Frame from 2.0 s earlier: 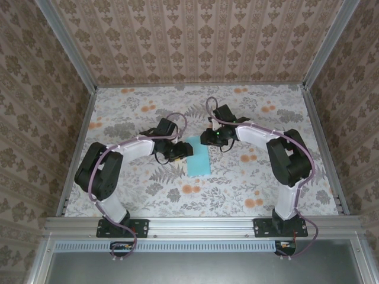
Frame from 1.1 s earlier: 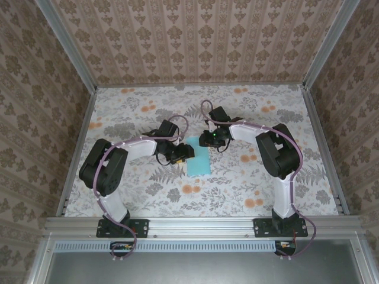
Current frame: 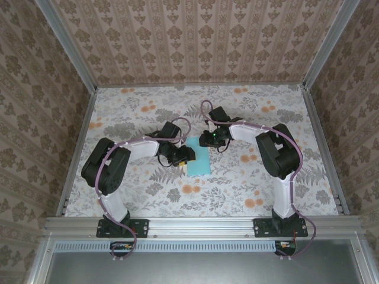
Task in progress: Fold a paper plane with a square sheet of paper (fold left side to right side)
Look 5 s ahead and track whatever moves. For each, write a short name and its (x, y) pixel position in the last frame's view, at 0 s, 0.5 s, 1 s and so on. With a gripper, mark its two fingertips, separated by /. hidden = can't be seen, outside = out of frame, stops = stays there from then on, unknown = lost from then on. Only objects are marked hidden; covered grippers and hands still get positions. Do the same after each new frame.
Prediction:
robot's left gripper: (187, 163)/(194, 160) (188, 164)/(191, 162) (189, 162)/(189, 162) (191, 162)/(191, 162) (191, 162)/(191, 162) (191, 162)/(191, 162) (182, 163)/(188, 159) (188, 145)/(189, 145) (197, 149)/(198, 149) stops
robot's right gripper: (201, 144)/(207, 145) (202, 144)/(207, 145) (205, 144)/(214, 143) (198, 180)/(210, 169) (193, 180)/(202, 168) (195, 173)/(196, 171) (196, 172)/(196, 172) (194, 171)/(194, 171) (195, 171)/(195, 171) (199, 167)/(199, 167) (202, 163)/(203, 163)

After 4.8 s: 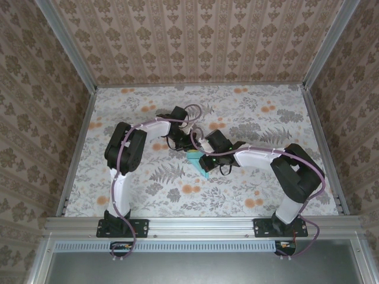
robot's left gripper: (197, 151)/(197, 151) (197, 151)/(197, 151) (197, 151)/(197, 151) (197, 151)/(197, 151) (195, 150)/(198, 150) (188, 143)/(189, 143) (195, 159)/(195, 158) (194, 162)/(195, 161) stops
robot's right gripper: (202, 164)/(202, 164) (204, 163)/(204, 162) (205, 162)/(205, 162) (205, 163)/(205, 163) (205, 163)/(205, 163) (205, 163)/(205, 163) (205, 163)/(205, 163) (205, 163)/(205, 163) (205, 163)/(205, 163) (205, 162)/(208, 160) (205, 157)/(209, 156)

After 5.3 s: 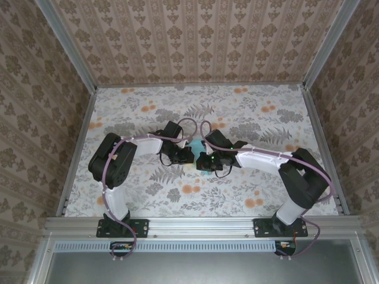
robot's right gripper: (198, 167)/(199, 167) (196, 168)/(197, 168) (199, 170)/(199, 171) (200, 171)/(201, 172) (203, 173)/(204, 173) (207, 174)/(207, 174) (210, 176)/(210, 176) (213, 175)/(213, 175) (206, 173)/(207, 173) stops

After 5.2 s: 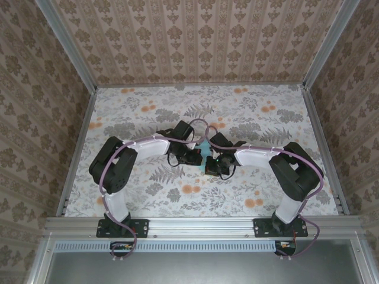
robot's left gripper: (200, 164)/(200, 164) (200, 166)/(200, 166) (199, 166)/(199, 166) (195, 163)/(195, 163) (189, 159)/(189, 159) (186, 157)/(187, 157) (177, 150)/(185, 149) (174, 159)/(183, 155) (176, 158)/(185, 154) (183, 157)/(191, 153) (191, 154)/(195, 152)
robot's right gripper: (207, 174)/(207, 174) (207, 174)/(208, 174) (207, 174)/(208, 174) (207, 174)/(208, 174) (207, 174)/(208, 174) (207, 174)/(207, 174) (205, 166)/(210, 167) (205, 160)/(214, 159) (208, 160)/(208, 160) (210, 158)/(210, 158) (210, 159)/(213, 158)

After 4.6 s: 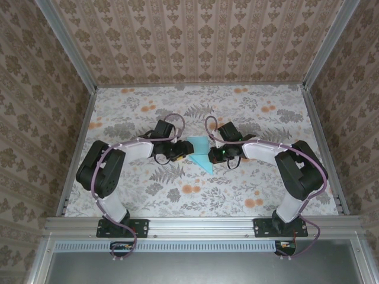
robot's left gripper: (185, 156)/(193, 152) (192, 153)/(195, 151) (194, 146)/(196, 145) (195, 144)/(196, 143) (190, 143)/(195, 140) (181, 147)/(186, 144) (192, 154)/(198, 151) stops
robot's right gripper: (210, 158)/(210, 158) (210, 157)/(215, 156) (203, 162)/(211, 159) (202, 164)/(210, 160) (205, 162)/(207, 162) (203, 163)/(203, 163) (203, 164)/(203, 164) (203, 165)/(204, 165) (203, 163)/(206, 163) (204, 154)/(208, 155) (202, 156)/(204, 157)

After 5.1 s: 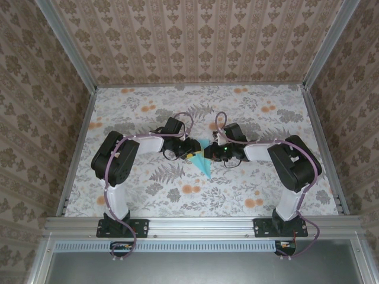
robot's left gripper: (194, 155)/(200, 151) (194, 155)/(200, 151) (194, 155)/(200, 151) (194, 155)/(200, 151) (194, 155)/(200, 151) (194, 155)/(200, 152) (194, 155)/(200, 151) (194, 155)/(200, 151) (196, 148)/(200, 146) (202, 151)/(204, 150) (200, 153)/(202, 152)

